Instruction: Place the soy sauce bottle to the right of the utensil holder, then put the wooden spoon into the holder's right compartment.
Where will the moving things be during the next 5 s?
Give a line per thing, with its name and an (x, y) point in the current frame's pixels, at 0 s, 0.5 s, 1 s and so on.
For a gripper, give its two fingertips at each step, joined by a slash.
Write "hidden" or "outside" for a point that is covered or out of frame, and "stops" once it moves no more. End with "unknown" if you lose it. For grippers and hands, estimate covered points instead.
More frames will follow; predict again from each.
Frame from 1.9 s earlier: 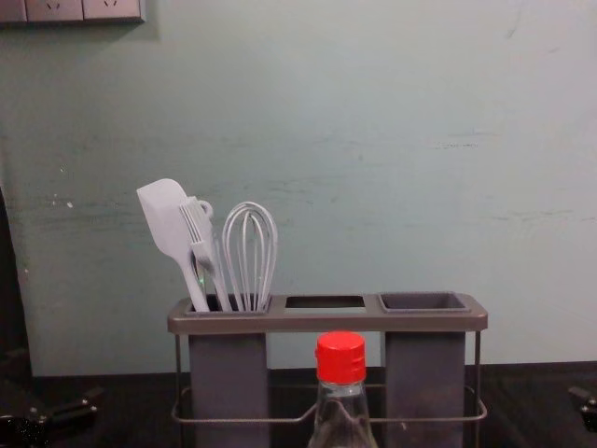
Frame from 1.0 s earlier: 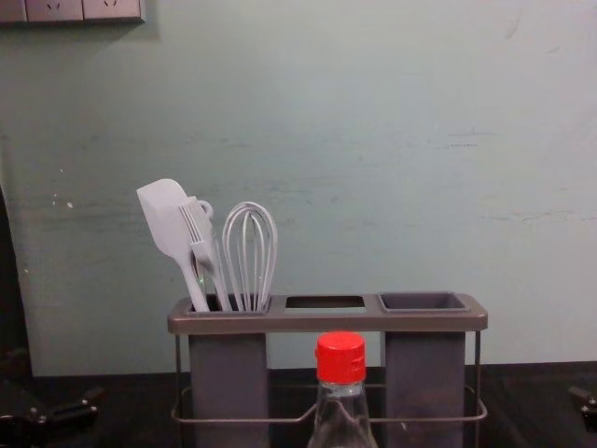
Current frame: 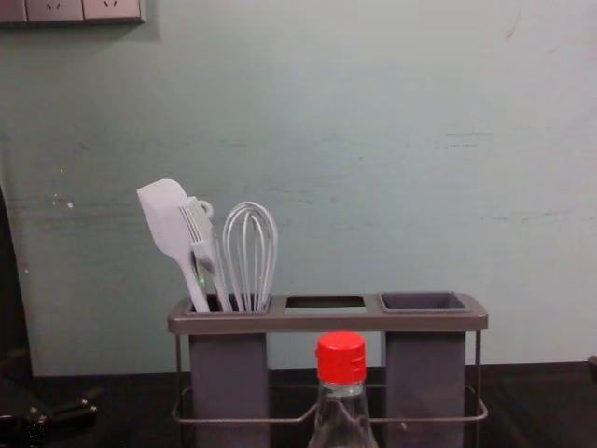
soy sauce bottle with red cap: (341, 420) (341, 420) (341, 420) (341, 420) (341, 420) (341, 420) (341, 420) (345, 415) (365, 397) (438, 378) hidden
right gripper: (590, 364)/(595, 336) (565, 398)/(595, 359) (438, 437)/(491, 375) (373, 414)/(431, 362) (319, 395)/(380, 350) (313, 385)/(369, 346) (310, 376)/(358, 346) (322, 365)/(356, 349) (344, 337)/(380, 321) (418, 307)/(457, 292) outside

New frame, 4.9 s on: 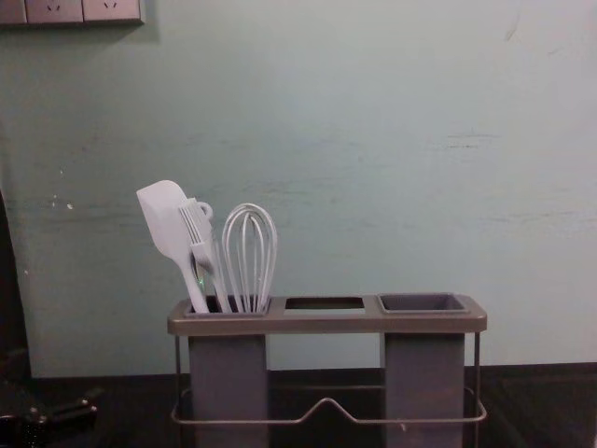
soy sauce bottle with red cap: hidden hidden (581, 362) (554, 364) (535, 367) (539, 370) (537, 373) stops
right gripper: outside outside (583, 284)/(595, 277) (546, 293)/(571, 286) (524, 298)/(553, 290) (526, 304)/(556, 297) (523, 309)/(552, 302) (517, 314)/(552, 303) (510, 318)/(560, 300) (512, 311)/(563, 288) (544, 240)/(586, 219)

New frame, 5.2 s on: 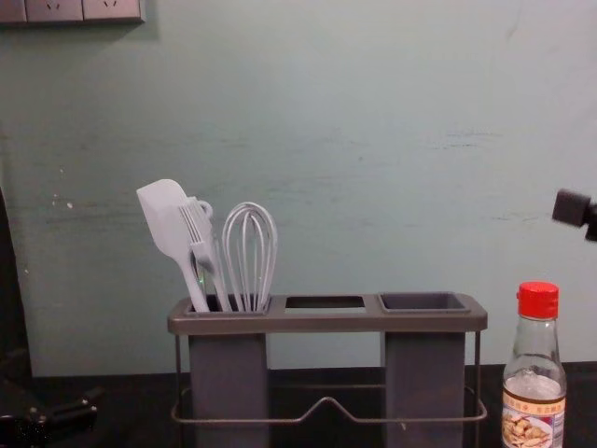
right gripper: (560, 206)/(595, 187) (499, 236)/(545, 197) outside outside outside outside outside outside outside outside outside

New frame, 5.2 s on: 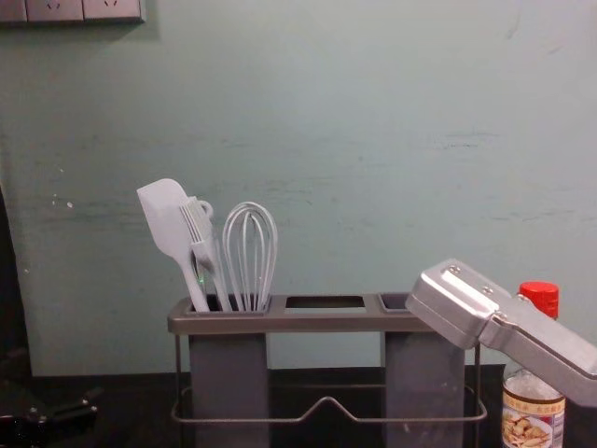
wooden spoon: hidden hidden hidden (502, 266) (498, 145) (448, 125) (399, 153) (372, 178) (375, 193) (395, 221) (427, 259)
right gripper: outside outside outside (389, 198)/(442, 161) (405, 63)/(458, 38) (374, 56)/(421, 34) (329, 94)/(373, 71) (304, 121)/(348, 97) (311, 134)/(356, 111) (339, 162)/(383, 139) (381, 200)/(423, 176)

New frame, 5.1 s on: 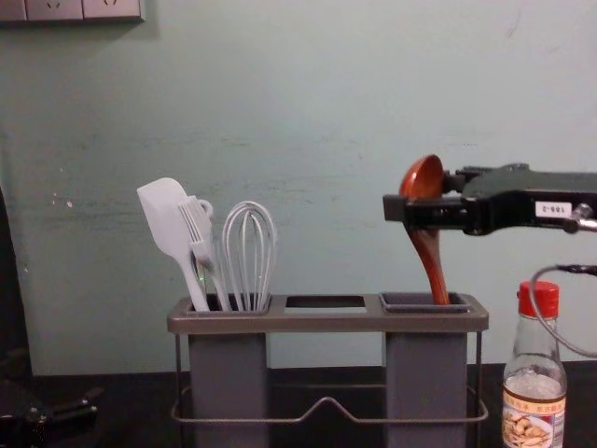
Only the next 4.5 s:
wooden spoon: (433, 267) (424, 306) (424, 308) (412, 309) (400, 311) stops
right gripper: (390, 208)/(431, 183) (388, 250)/(428, 222) (389, 257)/(428, 228) (406, 222)/(458, 194) (424, 187)/(488, 160) (510, 225)/(546, 208) (548, 332)/(582, 323) (538, 402)/(595, 398) (534, 412)/(595, 411) (534, 411)/(595, 411)

